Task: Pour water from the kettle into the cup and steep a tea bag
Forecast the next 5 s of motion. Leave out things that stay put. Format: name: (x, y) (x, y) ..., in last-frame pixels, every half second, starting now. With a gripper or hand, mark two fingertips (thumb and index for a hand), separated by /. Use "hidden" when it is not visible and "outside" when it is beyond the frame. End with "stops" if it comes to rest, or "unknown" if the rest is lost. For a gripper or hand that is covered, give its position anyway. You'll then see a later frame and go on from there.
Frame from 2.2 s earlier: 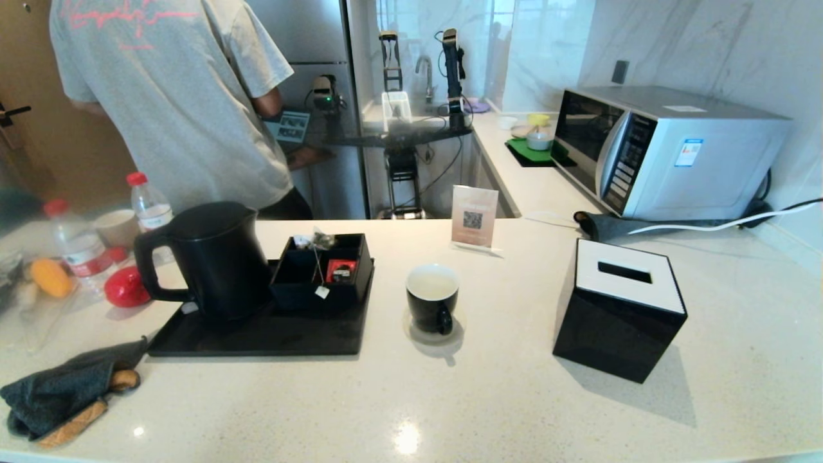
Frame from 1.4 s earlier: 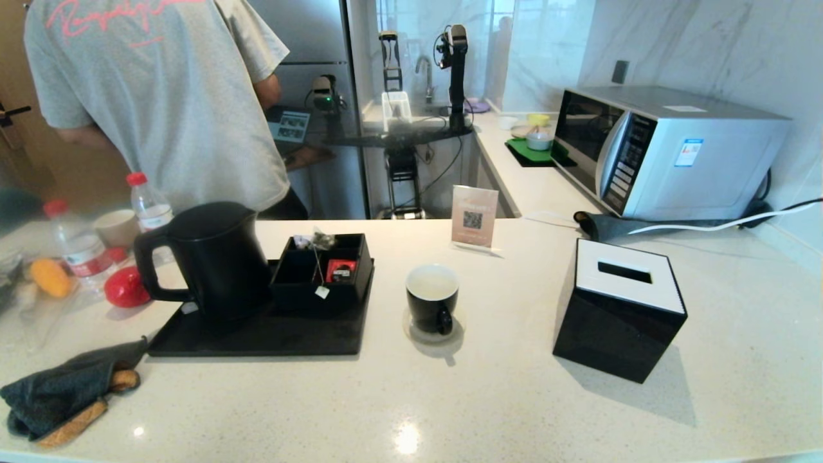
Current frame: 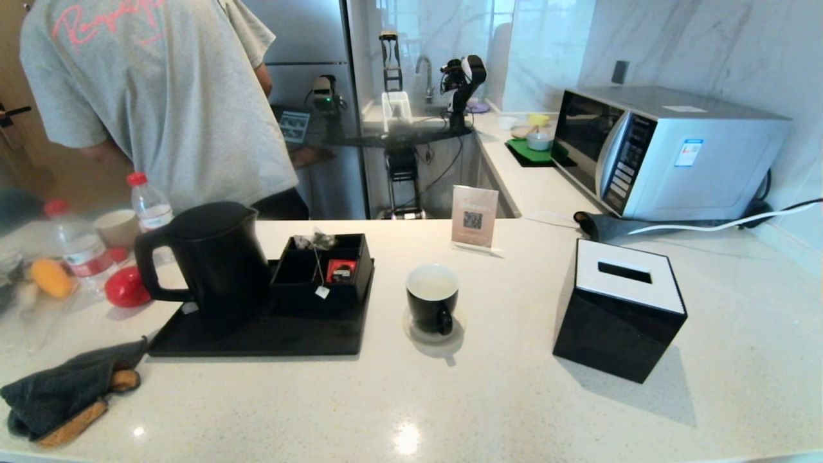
robot's left gripper: outside outside (10, 278)/(13, 278) (87, 291)/(108, 288) (88, 292)/(147, 283) (76, 294)/(148, 283) (82, 282)/(155, 271) (85, 278)/(158, 267) (87, 273)/(158, 262) (89, 264)/(158, 252) (87, 248)/(157, 238)

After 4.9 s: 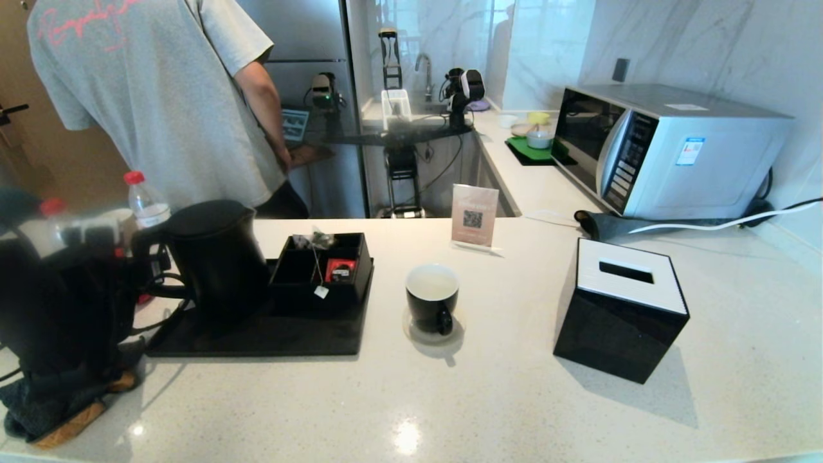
black electric kettle: (212, 260) (212, 260) (212, 259) (213, 257) (213, 256) (212, 255) (209, 253) (206, 251) (199, 247) (188, 244) (179, 251)
robot's left gripper: (87, 250)/(157, 240) (88, 246)/(158, 236) (92, 243)/(161, 234) (92, 235)/(161, 226) (92, 231)/(161, 223) (117, 229)/(152, 225) (128, 228)/(146, 227) (125, 225)/(143, 223) (112, 216)/(130, 213) (91, 215)/(111, 212) (69, 217)/(92, 214)

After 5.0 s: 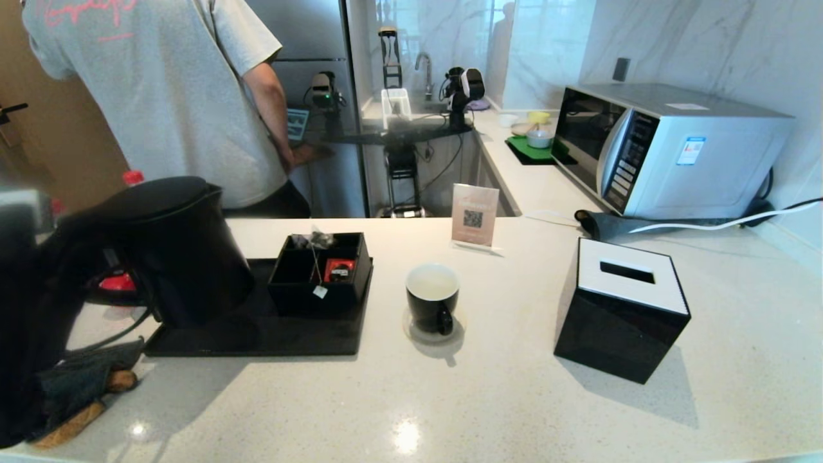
black electric kettle: (179, 251) (200, 269) (229, 284) (270, 304) (283, 299) (287, 301) (295, 314) (305, 313) (316, 312) (326, 308) (336, 300)
human hand on the right: (292, 163)/(288, 174) (293, 163)/(289, 174) (292, 163)/(288, 174) (292, 163)/(288, 174) (291, 165)/(286, 175) (292, 171)/(284, 181) (307, 180)/(293, 190) (369, 171)/(360, 181) (431, 162)/(427, 171) (476, 145)/(476, 154) (487, 113)/(488, 122)
robot's left gripper: (69, 217)/(92, 214) (90, 224)/(114, 221) (126, 225)/(150, 224) (186, 231)/(208, 233) (201, 230)/(222, 233) (205, 225)/(226, 229) (224, 232)/(244, 238) (244, 226)/(263, 233) (260, 222)/(278, 230) (276, 224)/(292, 234) (288, 217)/(303, 226)

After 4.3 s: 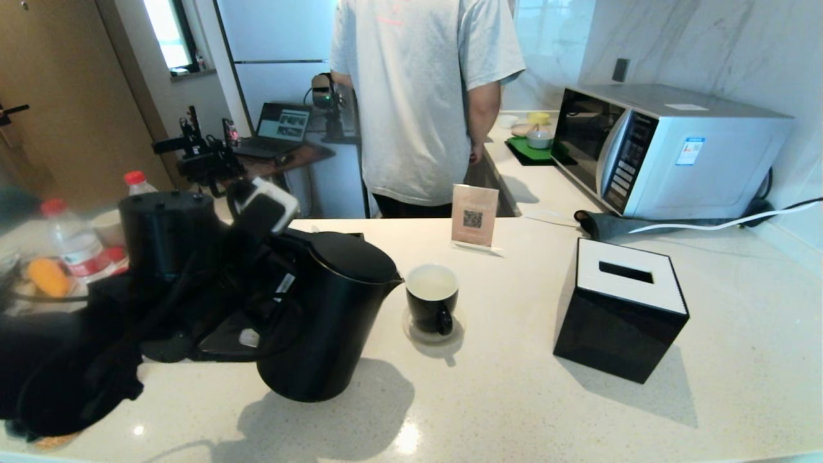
black electric kettle: (323, 311) (332, 303) (342, 294) (349, 289) (352, 286) (347, 284) stops
human hand on the right: (472, 156)/(472, 165) (483, 124)/(484, 133) (494, 92)/(497, 101) (493, 91)/(494, 99) (491, 105)/(493, 111) (516, 105)/(521, 109) (529, 109)/(536, 112) (517, 118)/(523, 121) (509, 125)/(516, 126) (515, 129)/(525, 127) (522, 132)/(534, 127)
robot's left gripper: (272, 226)/(288, 235) (284, 218)/(299, 228) (294, 218)/(308, 227) (301, 215)/(315, 225) (304, 210)/(318, 220) (301, 203)/(315, 213) (298, 198)/(313, 209) (293, 196)/(307, 206) (294, 196)/(309, 207) (304, 191)/(318, 203) (309, 195)/(322, 206)

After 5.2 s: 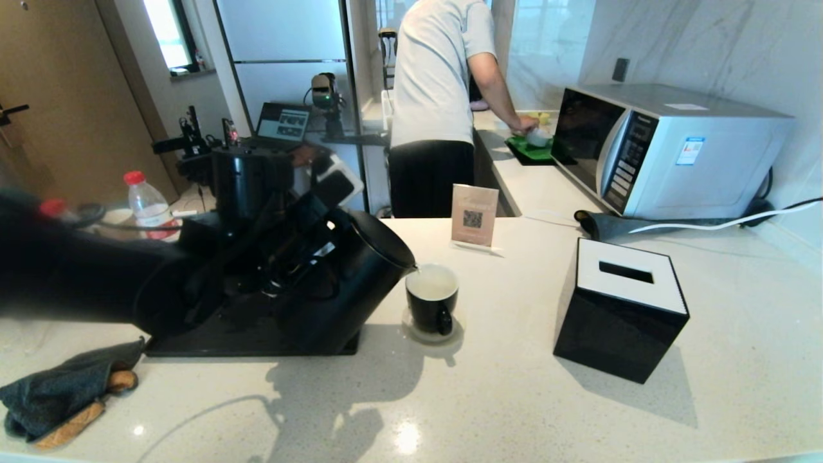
human hand on the right: (525, 134)/(538, 127) outside outside outside outside (491, 101)/(494, 106) (425, 129)/(425, 136) (358, 157)/(355, 165) (310, 177)/(304, 186) outside outside

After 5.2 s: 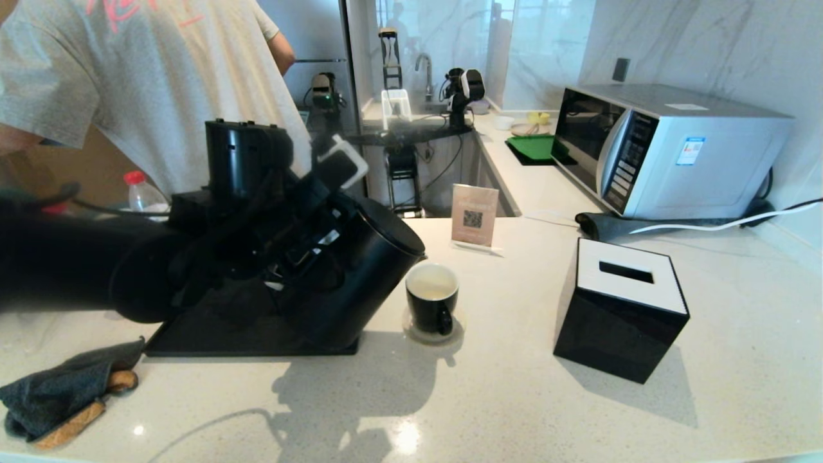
black electric kettle: (352, 269) (353, 261) (348, 247) (245, 244) (156, 247) (117, 260) (114, 248) (118, 263) (144, 270) (175, 274) (195, 277)
human hand on the right: outside outside outside outside (151, 93)/(157, 100) (155, 90)/(162, 98) (189, 106)/(200, 113) (229, 119)/(236, 128) (222, 130)/(225, 142) (205, 142)/(203, 156) (126, 180)/(116, 193)
robot's left gripper: (316, 181)/(329, 193) (313, 175)/(327, 187) (292, 163)/(309, 172) (171, 142)/(195, 150) (53, 165)/(80, 171) (14, 182)/(41, 186) (7, 174)/(33, 175) (16, 205)/(40, 205) (46, 223)/(68, 223) (102, 230)/(120, 230) (129, 230)/(145, 230)

